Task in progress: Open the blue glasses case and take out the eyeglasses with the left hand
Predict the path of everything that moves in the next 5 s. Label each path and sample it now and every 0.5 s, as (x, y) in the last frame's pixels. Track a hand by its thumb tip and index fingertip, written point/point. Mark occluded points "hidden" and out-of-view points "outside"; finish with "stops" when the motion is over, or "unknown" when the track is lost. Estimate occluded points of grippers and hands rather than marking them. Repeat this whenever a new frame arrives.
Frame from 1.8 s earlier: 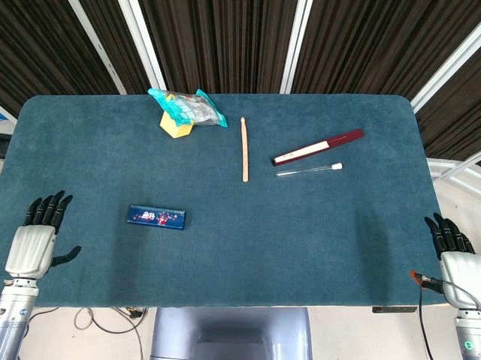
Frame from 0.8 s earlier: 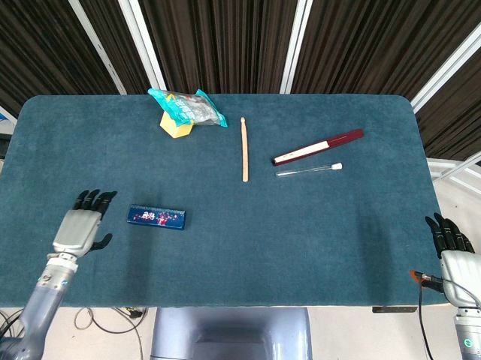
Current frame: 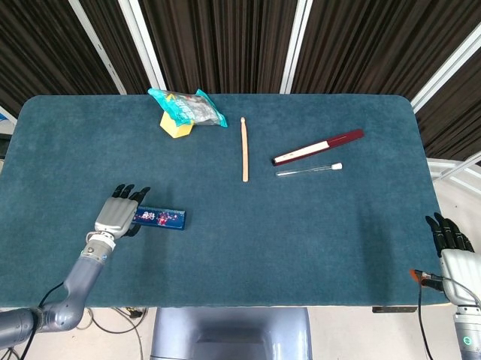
blue glasses case: (156, 217) (156, 217) (156, 217) (156, 217) (156, 216) (156, 214) (156, 211) (157, 209) (158, 205) stops
left robot hand: (139, 224)/(150, 188) (145, 223)/(156, 190) (144, 227)/(155, 192) (144, 226)/(154, 192) (144, 225)/(154, 191) (144, 221)/(153, 188) (146, 214)/(154, 184) (148, 202)/(155, 169) (141, 206)/(148, 169) (132, 218)/(139, 182) (124, 238)/(134, 207)

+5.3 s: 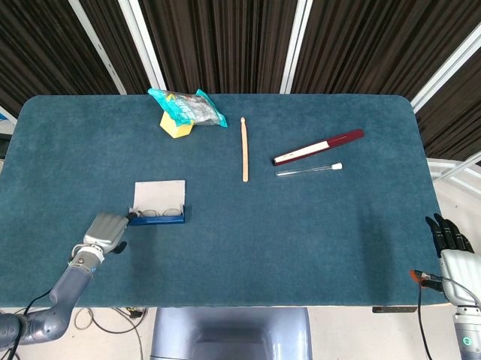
blue glasses case: (158, 202) (153, 212) (163, 236) (174, 245) (174, 245) (173, 248) (171, 252) stops
thin-framed eyeglasses: (160, 214) (162, 220) (174, 231) (179, 233) (179, 233) (177, 235) (171, 238) stops
left robot hand: (125, 243)/(136, 215) (130, 259)/(141, 232) (168, 278)/(184, 251) (186, 246)/(201, 214) (174, 235)/(185, 204) (162, 235)/(171, 209) (150, 238)/(156, 216) (158, 237)/(162, 218) (170, 235)/(172, 219) stops

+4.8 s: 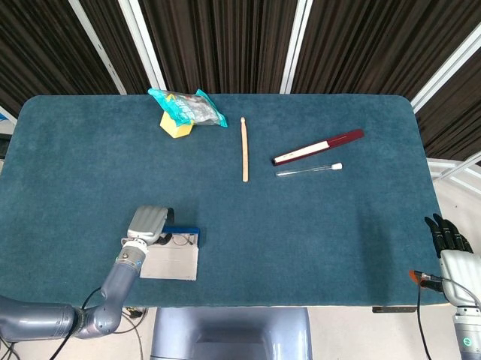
blue glasses case: (171, 253) (170, 252) (167, 245) (148, 228) (125, 217) (123, 217) (125, 216) (136, 212) stops
thin-framed eyeglasses: (169, 239) (169, 238) (167, 232) (147, 214) (123, 205) (121, 227) (121, 239) stops
left robot hand: (171, 235)/(172, 220) (169, 234)/(172, 220) (166, 227)/(168, 215) (145, 211)/(147, 200) (121, 202)/(123, 189) (119, 201)/(121, 189) (122, 201)/(124, 185) (132, 206)/(133, 174) (125, 219)/(126, 203) (115, 232)/(115, 220) (114, 238)/(115, 228)

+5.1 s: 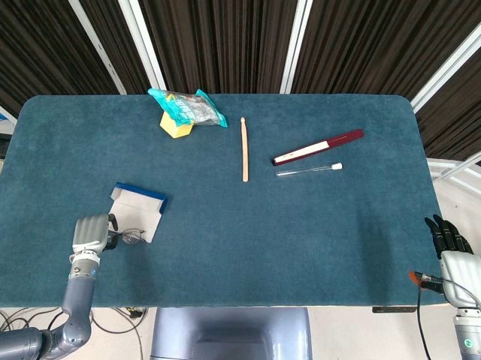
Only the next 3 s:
thin-framed eyeglasses: (122, 237) (122, 237) (122, 238) (130, 237) (161, 236) (197, 236) (201, 233)
left robot hand: (116, 238)/(116, 229) (119, 238)/(118, 231) (120, 238)/(119, 232) (128, 237)/(128, 231) (159, 236)/(160, 229) (189, 236)/(190, 225) (163, 235)/(160, 203)

